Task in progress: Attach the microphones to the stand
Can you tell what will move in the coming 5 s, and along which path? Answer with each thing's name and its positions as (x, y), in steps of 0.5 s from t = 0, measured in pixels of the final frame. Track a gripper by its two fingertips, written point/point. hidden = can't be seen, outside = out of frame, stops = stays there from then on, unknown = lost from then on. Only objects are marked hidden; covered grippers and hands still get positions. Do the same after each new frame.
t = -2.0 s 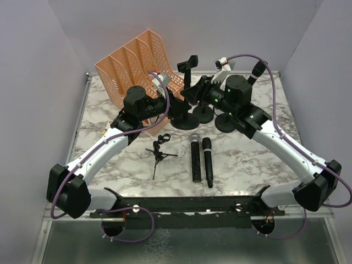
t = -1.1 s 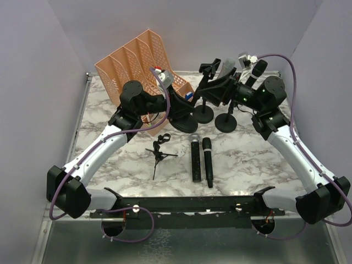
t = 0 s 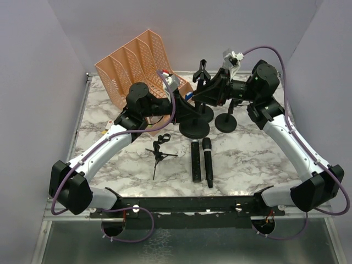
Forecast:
black round-base microphone stand: (197, 101) (194, 94) (192, 92) (193, 96) (193, 97) (192, 96) (193, 95) (193, 97) (195, 98) (193, 91) (193, 94)
robot's left gripper: (200, 113)/(201, 114) (197, 105)/(198, 106) (195, 104)/(196, 105) (197, 114)/(197, 116) (196, 106)/(197, 107) (195, 106)/(196, 108) (193, 102)/(198, 108) (198, 108)/(199, 109) (201, 111)/(201, 113) (198, 103)/(199, 104) (199, 104)/(199, 106)
robot's right gripper: (192, 97)/(192, 94) (191, 89)/(197, 84) (193, 89)/(193, 89) (194, 101)/(193, 100) (184, 94)/(191, 90) (184, 91)/(191, 89) (188, 90)/(191, 89) (188, 92)/(190, 91) (192, 97)/(192, 92) (196, 86)/(200, 83) (192, 90)/(193, 89)

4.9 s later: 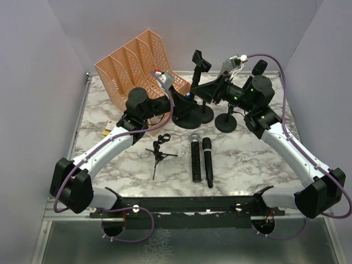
black round-base microphone stand: (193, 91) (195, 102) (195, 99) (195, 93) (195, 84) (196, 89) (196, 95) (195, 97) (195, 98) (194, 100) (195, 101)
robot's left gripper: (198, 103)/(199, 104) (200, 115)/(200, 116) (201, 111)/(201, 113) (200, 111)/(200, 112) (197, 108)/(198, 110) (196, 96)/(202, 108) (203, 81)/(206, 84) (205, 86)/(206, 86) (205, 86)/(205, 86) (204, 88)/(205, 88) (205, 89)/(206, 89)
robot's right gripper: (192, 89)/(194, 87) (195, 102)/(195, 99) (196, 93)/(198, 85) (197, 73)/(198, 72) (199, 51)/(201, 50) (196, 60)/(198, 59) (195, 71)/(197, 70) (202, 91)/(208, 83) (195, 105)/(200, 100) (188, 106)/(194, 101) (192, 104)/(199, 98)

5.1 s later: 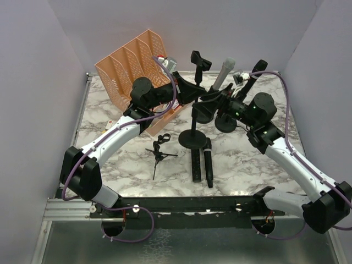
black round-base microphone stand: (195, 102) (194, 100) (194, 99) (195, 101) (193, 98) (197, 94) (200, 90) (199, 89) (201, 88) (200, 87) (196, 73)
robot's left gripper: (206, 89)/(206, 90) (205, 89)/(205, 89) (204, 87)/(204, 87) (205, 89)/(205, 89) (202, 86)/(202, 86) (197, 87)/(203, 95) (195, 104)/(198, 114) (202, 118)/(202, 119) (203, 117)/(203, 119) (202, 120)/(201, 122) (194, 96)/(195, 97)
robot's right gripper: (194, 103)/(201, 97) (189, 105)/(195, 101) (185, 103)/(191, 98) (192, 107)/(197, 103) (186, 107)/(187, 105) (190, 102)/(192, 101) (192, 97)/(194, 95) (192, 96)/(193, 94) (194, 98)/(196, 93) (192, 100)/(192, 98) (188, 79)/(190, 78)

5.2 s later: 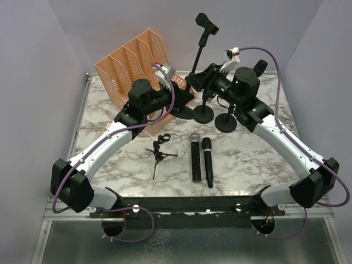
black round-base microphone stand: (194, 68) (200, 75) (207, 81) (204, 74) (195, 56) (198, 62) (209, 77) (213, 82) (209, 74) (201, 62) (212, 75)
robot's left gripper: (192, 93)/(193, 94) (198, 105)/(198, 107) (200, 115)/(200, 118) (203, 106)/(203, 108) (196, 83)/(197, 84) (197, 89)/(198, 90) (202, 105)/(202, 107) (204, 112)/(204, 114) (203, 96)/(204, 97) (196, 85)/(197, 86) (202, 99)/(202, 101)
robot's right gripper: (187, 77)/(193, 77) (198, 88)/(204, 85) (198, 97)/(197, 90) (195, 86)/(196, 84) (193, 65)/(196, 65) (202, 78)/(213, 75) (207, 87)/(210, 81) (200, 92)/(199, 89) (199, 78)/(201, 76) (192, 73)/(203, 74) (206, 87)/(210, 83)

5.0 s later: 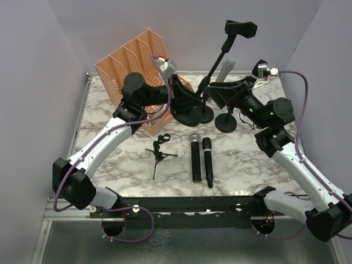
black round-base microphone stand: (212, 75) (218, 81) (217, 72) (210, 64) (213, 75) (211, 73) (206, 68) (201, 63) (196, 68) (193, 72) (189, 79)
robot's left gripper: (202, 99)/(202, 101) (205, 109)/(205, 111) (207, 96)/(208, 97) (203, 88)/(204, 90) (204, 97)/(205, 99) (206, 105)/(206, 107) (202, 96)/(203, 98) (193, 85)/(195, 86) (190, 93)/(192, 94) (190, 93)/(191, 95) (185, 94)/(192, 100)
robot's right gripper: (206, 87)/(210, 83) (202, 89)/(202, 87) (203, 76)/(205, 74) (199, 69)/(204, 70) (212, 83)/(220, 80) (207, 88)/(207, 86) (203, 80)/(204, 78) (196, 71)/(198, 71) (201, 63)/(212, 65) (192, 53)/(203, 55) (187, 58)/(188, 58)

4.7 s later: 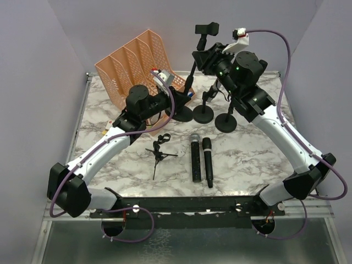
black round-base microphone stand: (193, 73) (186, 82) (177, 98) (171, 112) (173, 116) stops
robot's left gripper: (189, 95)/(191, 97) (179, 92)/(191, 103) (163, 93)/(179, 102) (150, 81)/(167, 89) (155, 63)/(169, 76) (164, 70)/(175, 84) (169, 78)/(175, 97) (172, 83)/(176, 101) (173, 87)/(176, 99) (175, 89)/(177, 99) (175, 91)/(177, 98)
robot's right gripper: (193, 53)/(197, 53) (183, 63)/(184, 63) (173, 84)/(174, 83) (164, 99)/(164, 98) (167, 105)/(168, 104) (170, 116)/(173, 107) (179, 116)/(184, 106) (191, 122)/(198, 112) (195, 126)/(204, 116) stops

